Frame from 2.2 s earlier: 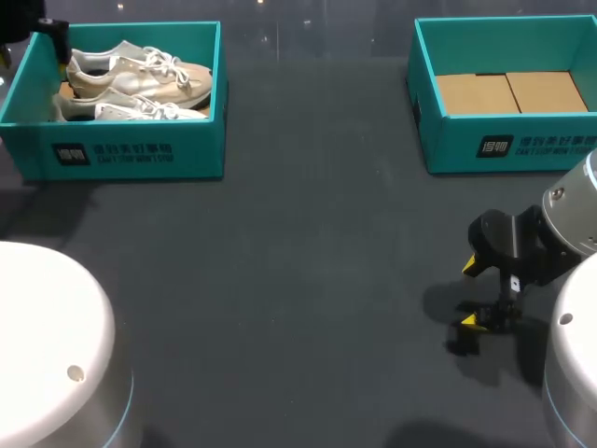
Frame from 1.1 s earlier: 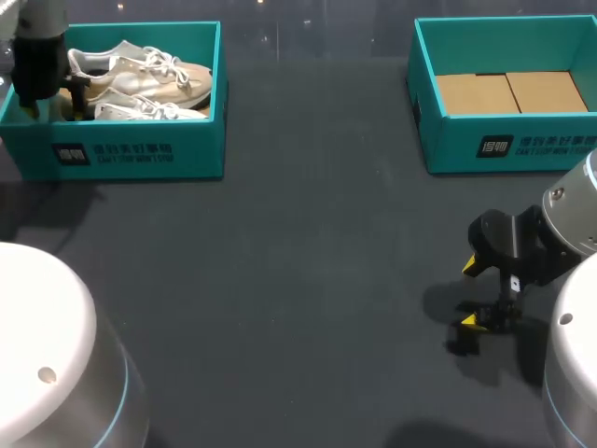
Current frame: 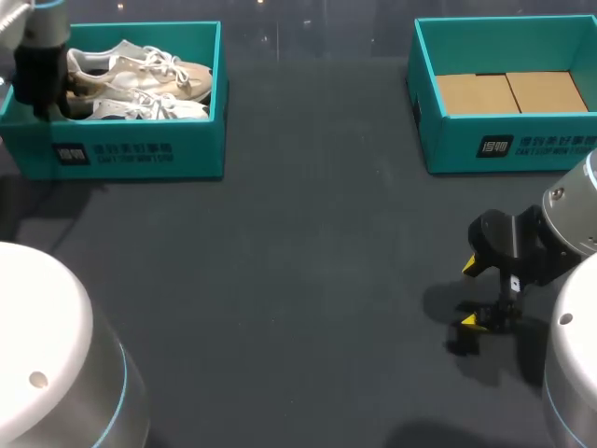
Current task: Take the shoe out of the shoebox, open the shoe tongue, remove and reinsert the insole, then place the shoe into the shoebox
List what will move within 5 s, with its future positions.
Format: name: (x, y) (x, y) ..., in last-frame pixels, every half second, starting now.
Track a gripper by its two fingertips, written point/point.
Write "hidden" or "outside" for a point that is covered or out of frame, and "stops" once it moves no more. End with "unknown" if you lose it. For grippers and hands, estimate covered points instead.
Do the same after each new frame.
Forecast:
white and navy sneaker: (129, 115) (119, 103) (104, 69) (97, 22) (135, 44) (189, 107) (209, 135) (256, 186) (286, 221) (321, 260) (337, 269)
robot's left gripper: (57, 128)/(50, 127) (47, 112)/(40, 111) (24, 69)/(16, 68) (9, 19)/(1, 18) (42, 30)/(34, 28) (93, 95)/(84, 92) (99, 113)/(90, 110) (167, 178)/(159, 175) (187, 197)/(178, 194) (224, 234)/(216, 231) (241, 248)/(233, 246)

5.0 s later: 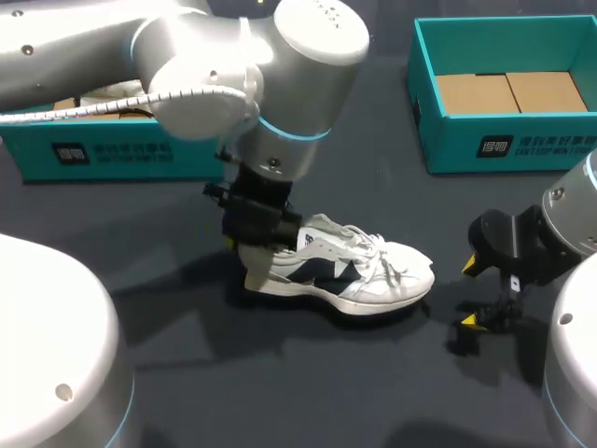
white and navy sneaker: (337, 269) (348, 287) stops
robot's left gripper: (241, 248)/(233, 246) (255, 267)/(247, 264) (256, 275)/(249, 273) (271, 280)/(248, 273) (283, 267)/(228, 261) (253, 240)/(195, 246) (236, 239)/(185, 264) (223, 235)/(187, 273) (214, 236)/(189, 279) (212, 257)/(194, 303) (218, 257)/(212, 304)

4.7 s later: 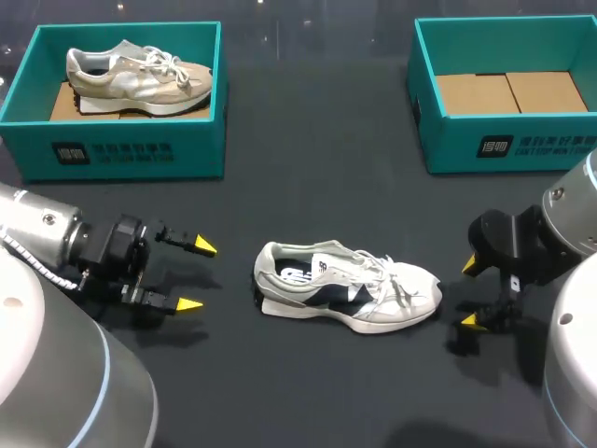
robot's left gripper: (213, 259)/(201, 306) (216, 257)/(213, 305) (227, 259)/(223, 305) (238, 257)/(232, 300) (249, 255)/(240, 298) (255, 255)/(244, 296) (266, 262)/(256, 303) (275, 263)/(265, 304) (285, 265)/(275, 306) (295, 267)/(284, 307) (308, 267)/(296, 308)

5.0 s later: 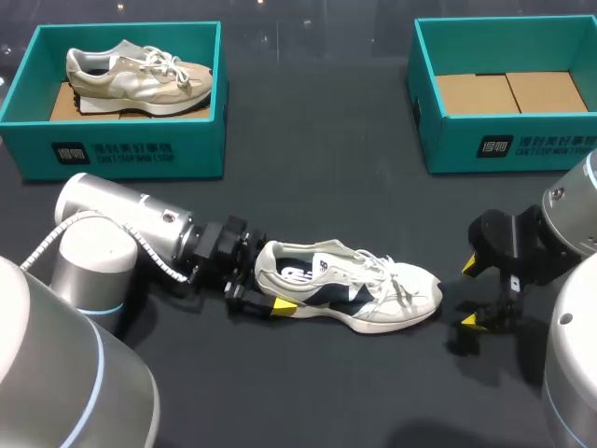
robot's right gripper: (467, 326)/(467, 280) (467, 326)/(467, 280) (467, 326)/(467, 280) (467, 326)/(467, 280) (467, 326)/(468, 280) (433, 306)/(458, 271) (420, 297)/(457, 269) (382, 277)/(438, 267) (345, 263)/(405, 269) (325, 264)/(384, 266) (308, 268)/(365, 267)

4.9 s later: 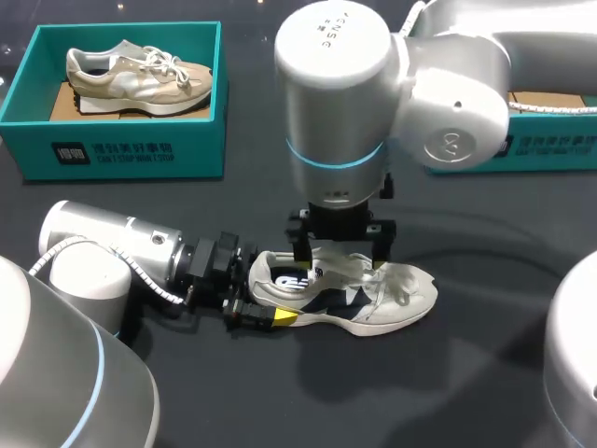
robot's right gripper: (311, 267)/(368, 267) (300, 271)/(355, 267) (302, 278)/(354, 268) (313, 291)/(361, 272) (332, 285)/(360, 267) (339, 280)/(358, 267) (350, 272)/(363, 266) (363, 267)/(365, 266) (371, 265)/(373, 265) (398, 271)/(400, 271) (401, 272)/(403, 272)

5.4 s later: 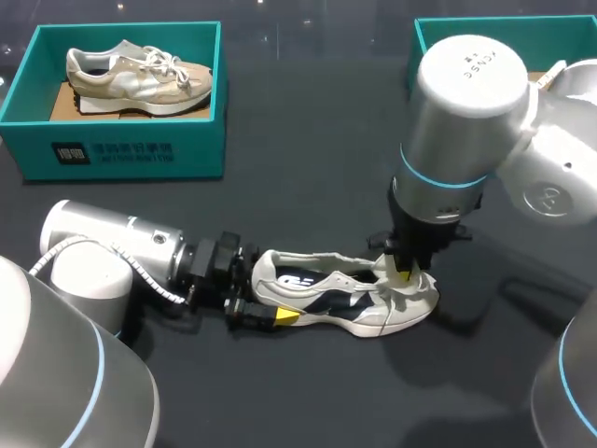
robot's right gripper: (405, 276)/(407, 276) (410, 283)/(415, 282) (406, 281)/(451, 277) (402, 257)/(457, 247) (375, 233)/(403, 216) (334, 235)/(334, 235) (295, 262)/(295, 262) (303, 270)/(303, 270) (304, 275)/(304, 275) (309, 286)/(309, 286) (326, 285)/(326, 284)

